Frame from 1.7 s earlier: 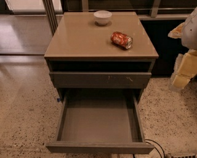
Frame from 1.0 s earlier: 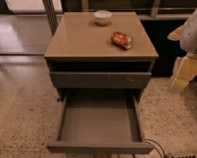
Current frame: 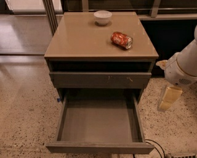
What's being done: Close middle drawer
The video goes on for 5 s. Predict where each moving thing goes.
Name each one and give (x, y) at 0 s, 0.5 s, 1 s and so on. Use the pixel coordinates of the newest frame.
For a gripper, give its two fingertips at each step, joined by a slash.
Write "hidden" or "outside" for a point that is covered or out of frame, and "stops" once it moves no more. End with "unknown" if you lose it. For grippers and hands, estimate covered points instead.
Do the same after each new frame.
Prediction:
robot gripper: (156, 64)/(160, 110) (155, 70)/(158, 114) (150, 80)/(153, 123) (143, 91)/(146, 133) (136, 102)/(139, 143) (135, 104)/(137, 145) (132, 110)/(134, 149) (129, 118)/(129, 151) (128, 124)/(128, 146) (127, 128)/(127, 141) (126, 133)/(127, 136)

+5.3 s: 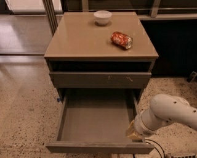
gray middle drawer: (100, 118) (100, 118) (100, 118) (100, 118) (100, 118) (100, 118) (100, 118) (100, 117) (100, 116) (100, 114) (100, 112)
robot gripper: (126, 133)/(127, 136) (122, 138)/(122, 141) (116, 144)/(116, 147) (115, 147)/(116, 150) (113, 153)/(114, 155) (110, 157)/(110, 157) (103, 157)/(103, 157) (104, 153)/(104, 155) (105, 149)/(105, 152) (105, 145)/(105, 148) (105, 141)/(105, 144)

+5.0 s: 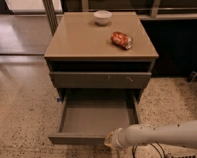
gray middle drawer: (100, 112) (100, 110) (100, 107) (100, 105) (100, 101) (100, 99) (100, 97) (100, 96) (100, 94) (100, 93) (100, 92)
robot gripper: (105, 141)/(105, 144) (104, 138)/(104, 141) (104, 135)/(104, 138) (102, 132)/(102, 135) (98, 128)/(98, 130) (97, 125)/(97, 127) (97, 121)/(97, 123) (97, 119)/(97, 121) (98, 118)/(98, 120) (98, 116)/(98, 118) (98, 115)/(98, 117)

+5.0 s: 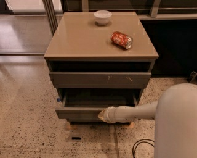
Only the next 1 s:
gray middle drawer: (100, 92) (100, 89) (100, 87)
robot gripper: (98, 115)/(98, 117) (100, 109)/(100, 111) (100, 106)/(100, 108)

